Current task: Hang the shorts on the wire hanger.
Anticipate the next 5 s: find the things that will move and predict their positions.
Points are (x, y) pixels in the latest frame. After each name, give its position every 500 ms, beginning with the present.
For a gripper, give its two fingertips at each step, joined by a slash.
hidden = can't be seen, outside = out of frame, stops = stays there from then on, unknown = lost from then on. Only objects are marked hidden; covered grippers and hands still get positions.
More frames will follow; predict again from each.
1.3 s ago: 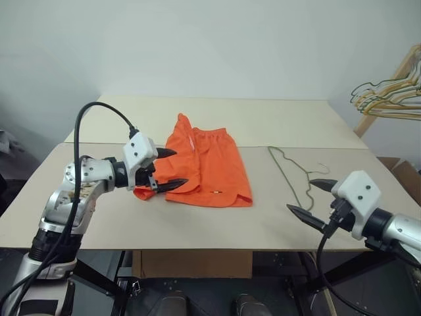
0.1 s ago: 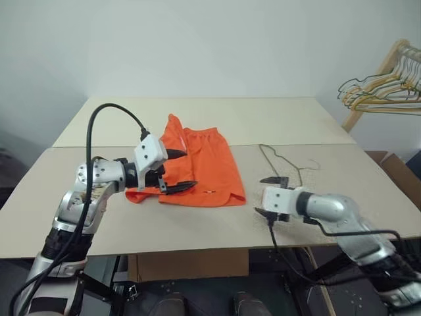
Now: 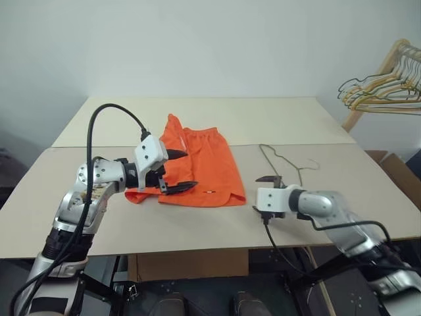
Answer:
orange shorts: (193, 169) (188, 171) (182, 173) (178, 175) (171, 175) (165, 174) (160, 174) (161, 179) (166, 184) (179, 188) (193, 149)
olive green wire hanger: (289, 172) (290, 173) (290, 173) (290, 173) (287, 172) (284, 171) (282, 171) (287, 172) (299, 176) (303, 177) (295, 174)
left gripper: (188, 154)/(199, 182) (187, 155)/(197, 183) (185, 155)/(195, 183) (186, 159)/(193, 187) (177, 178)/(183, 197) (169, 197)/(172, 208) (161, 211)/(162, 215) (140, 208)/(145, 216) (129, 208)/(136, 218) (136, 204)/(138, 212) (150, 130)/(151, 136)
right gripper: (255, 180)/(252, 206) (230, 188)/(228, 208) (204, 195)/(204, 210) (193, 197)/(193, 213) (207, 191)/(206, 211) (222, 186)/(220, 210) (234, 180)/(231, 208) (223, 169)/(222, 193) (219, 174)/(220, 186) (236, 189)/(239, 193) (250, 131)/(251, 135)

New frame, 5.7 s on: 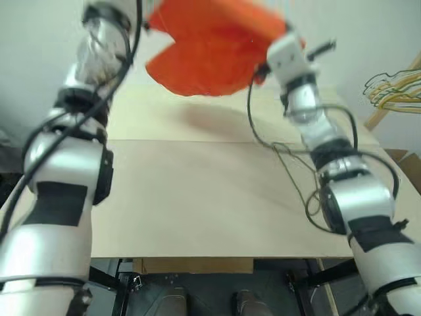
orange shorts: (217, 46) (212, 161) (199, 186) (200, 198) (203, 199) (204, 199) (204, 199) (202, 201) (196, 203) stops
olive green wire hanger: (303, 173) (278, 169) (283, 172) (285, 174) (288, 174) (289, 174) (289, 171) (284, 109) (250, 128) (247, 123) (244, 131)
left gripper: (157, 8)/(158, 13) (166, 183)/(162, 190) (149, 230)/(150, 237) (147, 204)/(138, 235) (171, 172)/(170, 204) (186, 155)/(191, 186) (197, 146)/(205, 176) (199, 113)/(213, 140) (207, 128)/(212, 152) (212, 148)/(214, 164) (206, 157)/(206, 160)
right gripper: (258, 68)/(255, 74) (255, 182)/(258, 185) (249, 204)/(251, 207) (276, 198)/(271, 223) (300, 181)/(289, 202) (304, 179)/(297, 194) (308, 185)/(305, 190) (325, 126)/(323, 130) (300, 117)/(299, 121) (299, 111)/(298, 115) (297, 119)/(294, 131)

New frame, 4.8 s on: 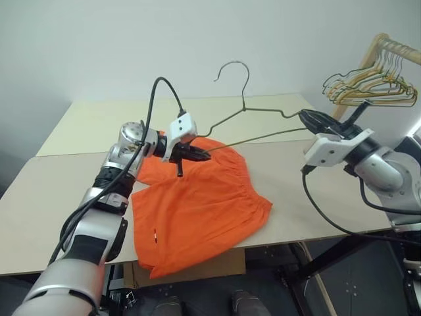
orange shorts: (196, 203) (196, 203) (198, 202) (204, 199) (205, 199) (203, 201) (201, 203) (199, 205) (199, 205) (196, 204) (195, 204)
olive green wire hanger: (247, 122) (240, 146) (238, 159) (237, 160) (268, 169) (283, 184) (291, 199) (295, 206) (281, 193) (271, 194) (265, 191)
left gripper: (210, 155)/(210, 158) (199, 161)/(199, 164) (197, 165)/(197, 169) (197, 167)/(196, 171) (192, 146)/(193, 167) (192, 145)/(194, 172) (194, 151)/(195, 180) (195, 156)/(196, 188) (194, 157)/(195, 189) (193, 154)/(194, 186) (191, 153)/(194, 184)
right gripper: (300, 110)/(299, 114) (292, 133)/(286, 158) (276, 157)/(272, 184) (272, 175)/(269, 183) (296, 200)/(294, 203) (306, 219)/(304, 222) (311, 235)/(310, 239) (310, 243)/(309, 246) (290, 227)/(290, 231) (282, 227)/(282, 230) (276, 223)/(276, 226)

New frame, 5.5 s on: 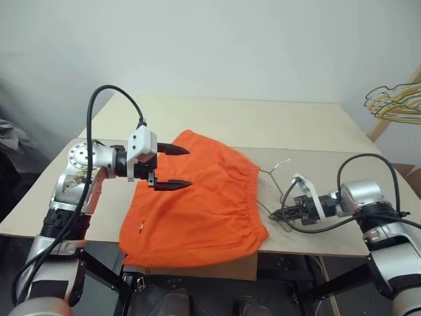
orange shorts: (196, 204) (198, 203) (198, 202) (199, 201) (201, 198) (199, 194) (192, 195) (187, 199) (184, 201) stops
olive green wire hanger: (261, 185) (263, 180) (261, 179) (260, 177) (259, 163) (240, 144) (221, 140) (212, 145) (210, 146) (209, 141) (209, 137)
left gripper: (190, 153)/(193, 184) (192, 151)/(194, 181) (194, 148)/(196, 179) (195, 146)/(198, 176) (194, 141)/(197, 172) (190, 111)/(192, 144) (188, 118)/(189, 148) (188, 144)/(189, 158) (186, 151)/(188, 155) (184, 150)/(185, 154) (182, 151)/(183, 154)
right gripper: (269, 215)/(269, 219) (271, 211)/(271, 214) (269, 209)/(270, 213) (268, 208)/(268, 211) (271, 194)/(271, 197) (263, 174)/(263, 177) (253, 169)/(252, 172) (252, 169)/(251, 172) (261, 165)/(258, 175) (278, 174)/(265, 187) (266, 189)/(253, 197)

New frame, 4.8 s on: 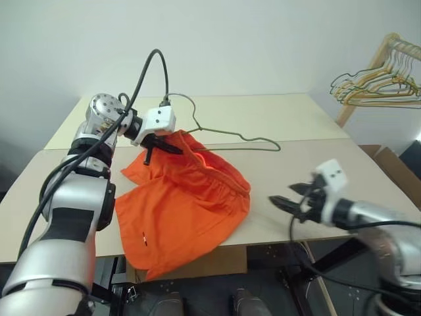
orange shorts: (181, 200) (182, 201) (188, 208) (208, 210) (211, 209) (208, 207) (204, 209) (204, 209) (204, 208) (204, 207) (207, 205)
olive green wire hanger: (209, 137) (209, 138) (201, 151) (203, 166) (204, 169) (203, 177) (202, 179) (202, 178) (203, 175) (205, 173) (216, 170)
left gripper: (182, 150)/(183, 153) (183, 151)/(184, 155) (179, 161)/(180, 165) (179, 170)/(180, 173) (178, 172)/(179, 175) (175, 179)/(176, 183) (175, 180)/(176, 184) (177, 179)/(178, 183) (179, 177)/(180, 181) (177, 170)/(177, 178) (173, 150)/(170, 173)
right gripper: (288, 186)/(268, 197) (234, 194)/(230, 197) (253, 191)/(252, 194) (269, 185)/(267, 188) (271, 183)/(268, 186) (266, 179)/(262, 185) (260, 166)/(249, 192) (225, 159)/(216, 184) (203, 166)/(200, 177) (204, 171)/(203, 174) (214, 168)/(213, 172)

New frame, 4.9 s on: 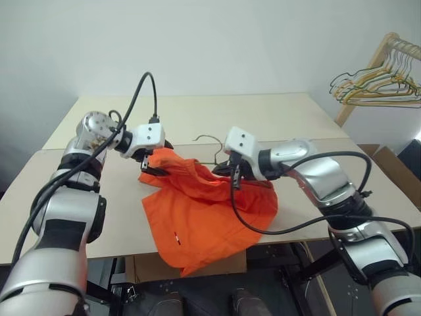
orange shorts: (206, 205) (210, 204) (210, 203) (206, 200) (214, 201) (223, 203) (232, 202) (234, 199) stops
olive green wire hanger: (214, 171) (220, 167) (224, 171) (221, 171) (230, 174) (231, 170) (238, 169) (239, 157) (239, 157) (238, 155) (237, 153)
left gripper: (174, 148)/(170, 174) (168, 155)/(169, 168) (166, 141)/(168, 148) (162, 132)/(164, 140) (163, 137)/(163, 144) (166, 145)/(164, 155) (162, 138)/(164, 159) (201, 145)/(197, 169) (199, 149)/(202, 169) (200, 157)/(201, 161) (198, 158)/(200, 161)
right gripper: (213, 169)/(212, 172) (218, 165)/(216, 169) (222, 170)/(221, 173) (221, 167)/(220, 171) (233, 171)/(232, 174) (232, 167)/(231, 170) (236, 167)/(234, 171) (236, 155)/(235, 158) (236, 155)/(235, 159) (241, 155)/(239, 161) (271, 155)/(264, 173)

